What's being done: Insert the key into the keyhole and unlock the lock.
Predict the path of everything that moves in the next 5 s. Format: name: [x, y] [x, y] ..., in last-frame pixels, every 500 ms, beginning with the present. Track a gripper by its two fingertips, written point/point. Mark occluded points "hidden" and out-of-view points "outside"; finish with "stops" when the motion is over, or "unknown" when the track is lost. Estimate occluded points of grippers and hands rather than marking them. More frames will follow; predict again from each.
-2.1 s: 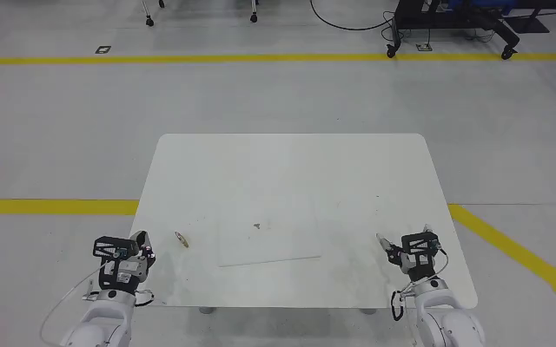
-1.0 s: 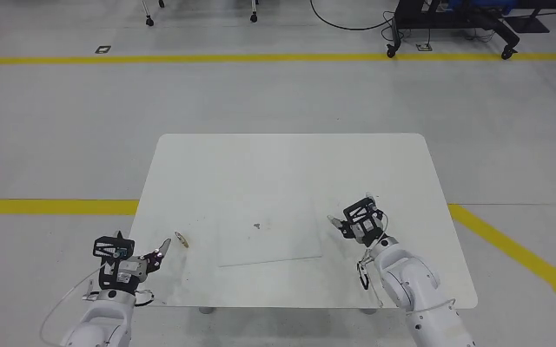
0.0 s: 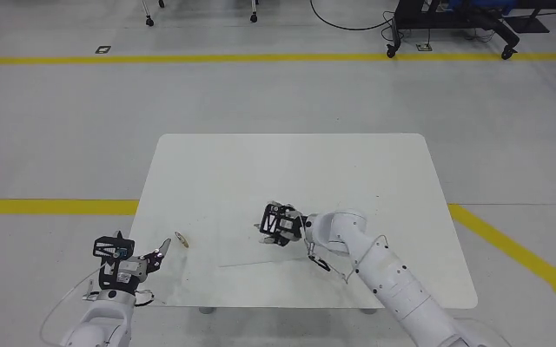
small silver key: [257, 226] [266, 222] [275, 218] [284, 213] [282, 216] [273, 224] [264, 229] [256, 235] [254, 238] [253, 241] [249, 244]
robot's left gripper: [117, 235]/[173, 242] [117, 235]/[173, 242] [117, 235]/[173, 242] [117, 235]/[173, 242] [101, 240]/[151, 253] [191, 248]/[199, 296] [207, 248]/[207, 297] [242, 238]/[250, 263] [246, 240]/[251, 257] [251, 248]/[251, 248] [245, 248]/[245, 248]
robot's right gripper: [261, 245]/[273, 202] [254, 230]/[257, 218] [260, 215]/[260, 214] [283, 214]/[283, 213] [281, 217]/[282, 216] [274, 223]/[274, 222] [267, 228]/[267, 227] [260, 227]/[260, 227] [256, 237]/[256, 236] [254, 238]/[254, 238] [258, 246]/[257, 229]

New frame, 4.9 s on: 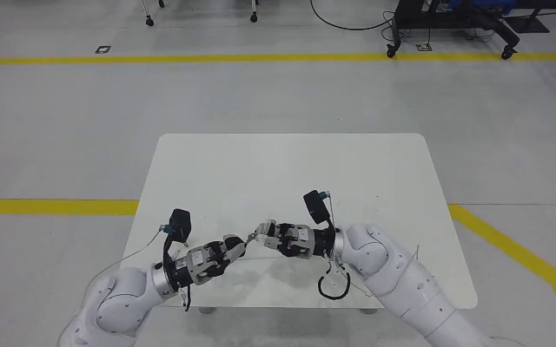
small silver key: [250, 239] [243, 268] [251, 266] [252, 265] [252, 268] [254, 255] [299, 213] [314, 207] [328, 201] [343, 194] [343, 194]
robot's left gripper: [246, 245]/[247, 245] [238, 273]/[239, 274] [246, 272]/[246, 272] [248, 270]/[248, 270] [249, 271]/[249, 272] [227, 247]/[238, 274] [163, 234]/[185, 264] [148, 235]/[188, 247] [131, 249]/[182, 247] [149, 240]/[192, 236] [165, 236]/[188, 234]
robot's right gripper: [256, 241]/[255, 233] [260, 259]/[260, 246] [257, 274]/[256, 255] [255, 272]/[254, 263] [254, 269]/[254, 268] [257, 255]/[257, 255] [303, 215]/[303, 215] [347, 197]/[347, 197] stops

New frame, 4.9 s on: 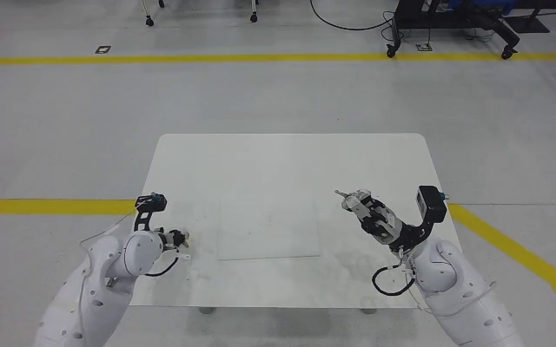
brass padlock: [182, 239] [180, 242] [215, 224] [206, 224] [197, 225] [195, 225] [197, 226] [198, 226] [202, 226] [207, 229] [209, 231]
robot's left gripper: [161, 237]/[192, 234] [177, 237]/[178, 237] [215, 220]/[215, 220] [205, 215]/[206, 215] [186, 228]/[187, 229] [191, 222]/[196, 225] [190, 223]/[197, 227] [193, 221]/[200, 226] [203, 222]/[203, 222] [208, 227]/[208, 228] [208, 227]/[208, 228]

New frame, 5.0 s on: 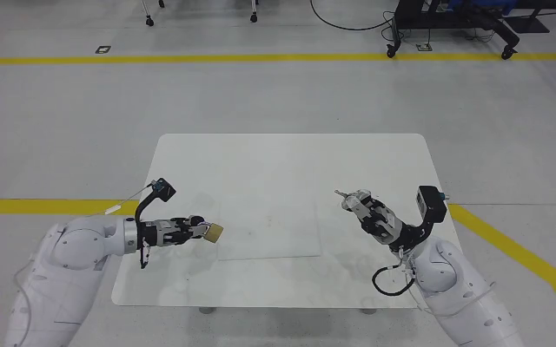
small silver key: [343, 194] [335, 173] [308, 165] [287, 160] [284, 164] [273, 181] [285, 180] [297, 179] [293, 178] [284, 180] [285, 180]
brass padlock: [209, 231] [232, 216] [253, 218] [273, 200] [273, 180] [267, 186] [261, 185] [255, 183] [263, 165] [269, 153] [271, 153]
robot's left gripper: [208, 227]/[208, 228] [229, 212]/[229, 212] [250, 213]/[250, 213] [269, 195]/[269, 196] [270, 176]/[270, 176] [273, 175]/[273, 175] [261, 177]/[260, 177] [262, 176]/[262, 176] [267, 149]/[267, 149] [274, 145]/[274, 145] [275, 146]/[275, 146]
robot's right gripper: [347, 197]/[347, 197] [339, 176]/[339, 175] [312, 166]/[312, 166] [290, 161]/[290, 161] [288, 165]/[288, 165] [273, 182]/[273, 182] [295, 185]/[295, 185] [305, 184]/[305, 184] [298, 179]/[298, 179] [285, 184]/[286, 184] [297, 176]/[297, 176]

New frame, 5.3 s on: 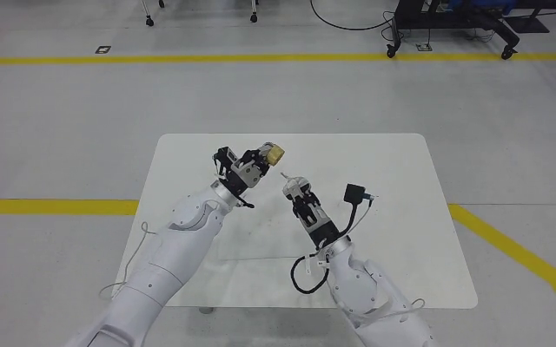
brass padlock: [273, 154] [277, 155] [277, 156] [277, 157] [278, 157] [280, 157] [279, 157] [281, 159] [281, 163] [277, 160] [276, 161]
robot's left gripper: [275, 145]/[275, 144] [280, 147]/[280, 147] [281, 149]/[281, 149] [280, 149]/[279, 148] [280, 148]/[280, 148] [281, 149]/[281, 149] [281, 149]/[281, 149] [282, 150]/[282, 150] [284, 155]/[284, 155] [277, 148]/[277, 148] [280, 152]/[279, 152]
robot's right gripper: [289, 179]/[289, 179] [290, 172]/[290, 172] [291, 170]/[291, 170] [292, 168]/[292, 169] [291, 169]/[291, 169] [291, 170]/[291, 170] [290, 170]/[291, 170] [288, 172]/[288, 172] [287, 172]/[287, 173] [286, 170]/[297, 177] [288, 173]/[288, 173]

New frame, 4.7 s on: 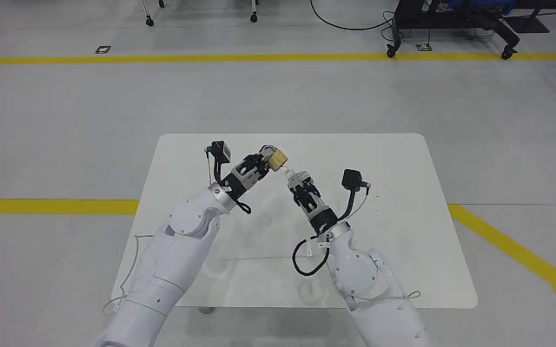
small silver key: [282, 167] [285, 171] [277, 166] [284, 172] [282, 173] [283, 175] [284, 177] [285, 181] [274, 191] [266, 199] [270, 216]
brass padlock: [275, 158] [277, 162] [268, 157] [276, 163] [273, 164] [274, 166] [274, 168] [276, 172] [269, 179] [268, 186] [272, 205]
robot's left gripper: [276, 148]/[276, 148] [280, 153]/[280, 153] [269, 147]/[269, 147] [277, 152]/[277, 152] [274, 152]/[274, 152] [278, 154]/[278, 154] [277, 155]/[277, 155] [275, 160]/[275, 160] [272, 162]/[272, 162] [269, 160]/[269, 160] [282, 194]/[282, 194]
robot's right gripper: [287, 171]/[294, 176] [287, 174]/[287, 174] [285, 170]/[295, 178] [286, 173]/[292, 188] [285, 179]/[283, 185] [285, 176]/[284, 180] [285, 179]/[285, 180] [287, 181]/[287, 182] [289, 184]/[289, 185] [307, 170]/[289, 198] [311, 171]/[291, 197]

